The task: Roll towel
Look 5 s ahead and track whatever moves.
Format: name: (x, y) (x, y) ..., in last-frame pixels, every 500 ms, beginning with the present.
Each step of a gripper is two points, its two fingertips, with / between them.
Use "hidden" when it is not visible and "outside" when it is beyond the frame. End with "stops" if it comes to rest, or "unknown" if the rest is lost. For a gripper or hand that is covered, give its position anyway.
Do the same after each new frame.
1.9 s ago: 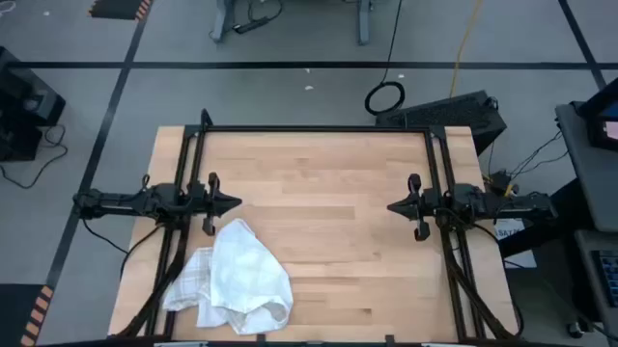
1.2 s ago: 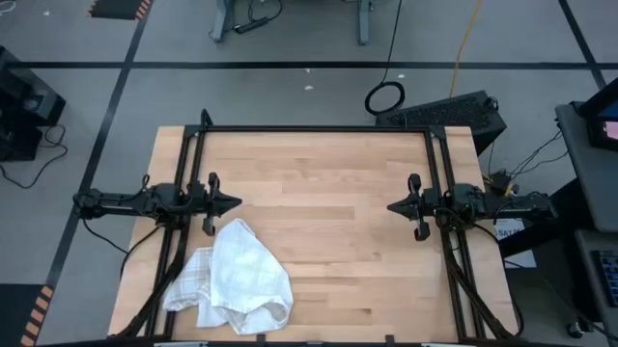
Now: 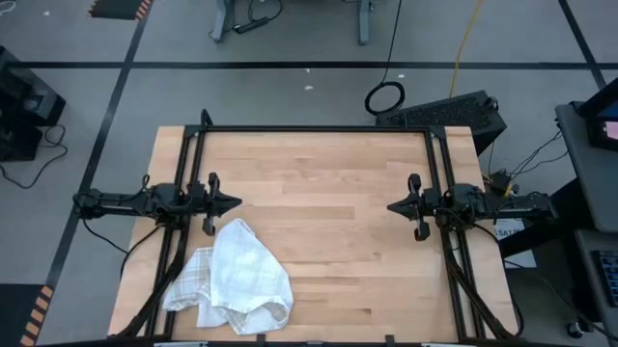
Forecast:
robot's left gripper: (242, 202)/(242, 204) (242, 202)/(242, 204) (242, 200)/(242, 201) (236, 182)/(236, 184) (231, 171)/(231, 172) (237, 143)/(238, 145) (280, 151)/(280, 153) (296, 167)/(296, 168) (291, 168)/(291, 169) (248, 220)/(251, 225) (262, 268)/(267, 284)
robot's right gripper: (387, 208)/(387, 208) (387, 208)/(387, 208) (387, 208)/(387, 208) (387, 208)/(387, 208) (387, 208)/(387, 208) (387, 208)/(387, 208) (387, 204)/(387, 204) (407, 186)/(407, 186) (408, 172)/(408, 172) (365, 179)/(365, 179) (360, 193)/(360, 193)

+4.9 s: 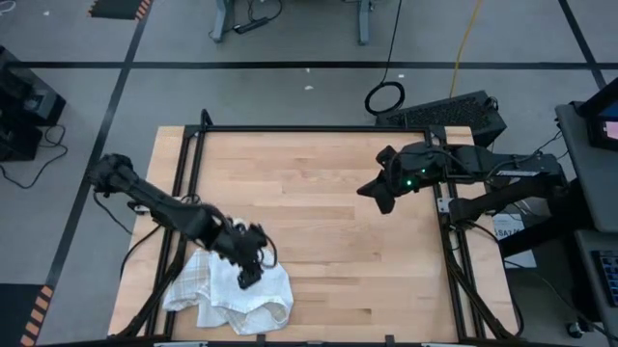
white checked towel: (235, 282) (235, 282) (234, 282) (242, 274) (280, 247) (287, 238) (294, 228) (298, 225) (302, 226) (306, 227) (309, 223)
robot's left gripper: (259, 260)/(263, 274) (272, 294)/(275, 312) (274, 295)/(275, 300) (300, 246)/(300, 246) (315, 166)/(315, 166) (319, 163)/(319, 163) (317, 157)/(317, 157) (314, 159)/(315, 159) (307, 176)/(310, 181) (287, 181)/(296, 196) (309, 220)/(317, 235)
robot's right gripper: (357, 193)/(357, 193) (373, 193)/(373, 193) (373, 194)/(373, 194) (356, 189)/(356, 189) (339, 191)/(340, 189) (333, 192)/(340, 178) (319, 202)/(325, 187) (328, 186)/(328, 185) (340, 187)/(340, 187) (345, 179)/(345, 179) (347, 168)/(347, 168)

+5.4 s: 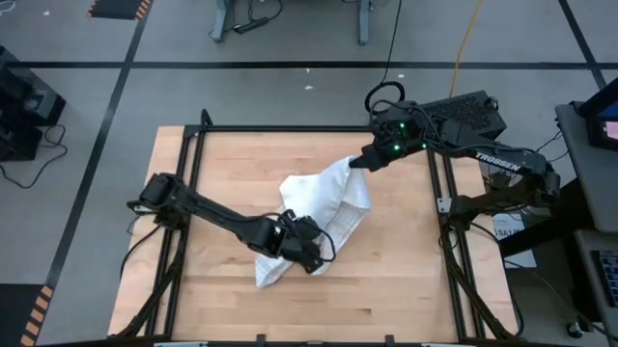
white checked towel: (311, 220) (312, 217) (313, 215) (317, 205) (320, 201) (321, 205) (320, 214) (317, 221) (313, 223) stops
robot's left gripper: (313, 228)/(322, 243) (324, 217)/(325, 218) (317, 201)/(317, 201) (323, 176)/(333, 189) (336, 166)/(337, 167) (316, 172)/(316, 173) (303, 198)/(303, 198) (307, 221)/(307, 222) (316, 209)/(316, 210) (314, 204)/(314, 205) (310, 195)/(310, 196)
robot's right gripper: (349, 165)/(349, 165) (351, 166)/(351, 166) (356, 161)/(356, 161) (348, 144)/(348, 144) (349, 144)/(349, 144) (353, 162)/(353, 161) (352, 176)/(352, 175) (372, 202)/(375, 196) (349, 213)/(353, 204) (329, 233)/(337, 223) (338, 238)/(338, 238)

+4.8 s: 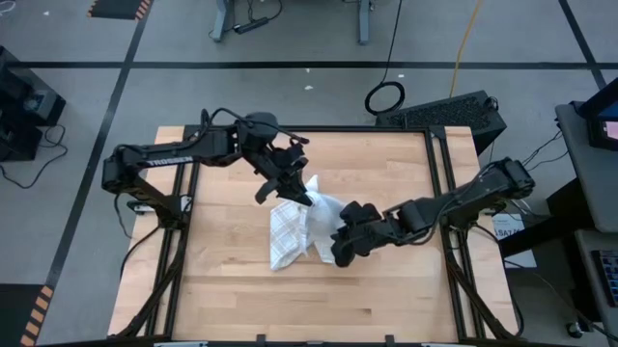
robot's left gripper: (311, 202)/(310, 203) (310, 183)/(310, 184) (311, 179)/(310, 180) (311, 177)/(310, 177) (311, 177)/(310, 177) (307, 181)/(307, 182) (297, 195)/(297, 196) (288, 200)/(290, 212) (288, 220)/(292, 231) (294, 226)/(298, 239) (305, 234)/(305, 234)
robot's right gripper: (332, 237)/(336, 233) (351, 247)/(355, 240) (340, 248)/(348, 239) (336, 236)/(344, 229) (325, 232)/(332, 223) (328, 229)/(329, 228) (340, 223)/(340, 223) (352, 218)/(352, 218) stops

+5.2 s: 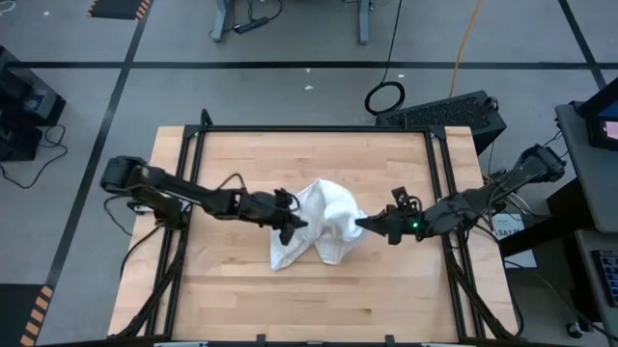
white checked towel: (316, 222) (319, 209) (321, 214) (324, 225) (326, 227) (324, 227) (325, 228) (325, 228) (325, 228) (327, 196) (328, 120)
robot's left gripper: (307, 222)/(308, 223) (303, 177)/(303, 177) (292, 196)/(292, 196) (298, 212)/(298, 212) (300, 212)/(300, 212) (300, 211)/(300, 212) (301, 211)/(300, 212) (300, 211)/(300, 212) (302, 210)/(302, 210) (313, 157)/(313, 158) (290, 61)/(290, 62)
robot's right gripper: (357, 222)/(357, 222) (368, 200)/(368, 200) (367, 215)/(367, 215) (371, 229)/(373, 224) (379, 241)/(379, 230) (367, 255)/(365, 244) (368, 254)/(367, 241) (366, 247)/(366, 242) (366, 249)/(366, 249) (368, 173)/(368, 173) (392, 72)/(392, 72)

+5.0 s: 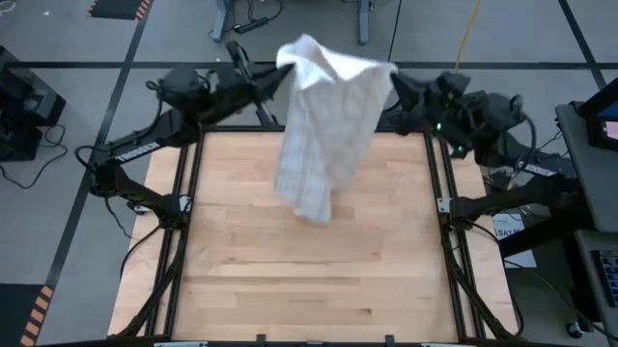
white checked towel: (328, 120) (323, 153) (319, 186) (319, 201) (321, 202) (321, 202) (321, 202) (321, 202) (322, 200) (312, 152) (306, 113)
robot's left gripper: (290, 61)/(290, 62) (284, 113)/(284, 114) (261, 191)/(261, 193) (269, 197)/(268, 207) (278, 225)/(280, 243) (283, 240)/(289, 257) (284, 237)/(295, 248) (291, 229)/(294, 232) (283, 217)/(283, 217) (263, 128)/(263, 129) (233, 94)/(233, 94)
robot's right gripper: (392, 72)/(392, 72) (366, 103)/(367, 102) (364, 154)/(364, 154) (353, 175)/(353, 175) (355, 178)/(355, 178) (354, 172)/(354, 172) (353, 170)/(353, 169) (354, 170)/(354, 170) (353, 154)/(353, 154) (357, 74)/(357, 74) (383, 41)/(383, 41)

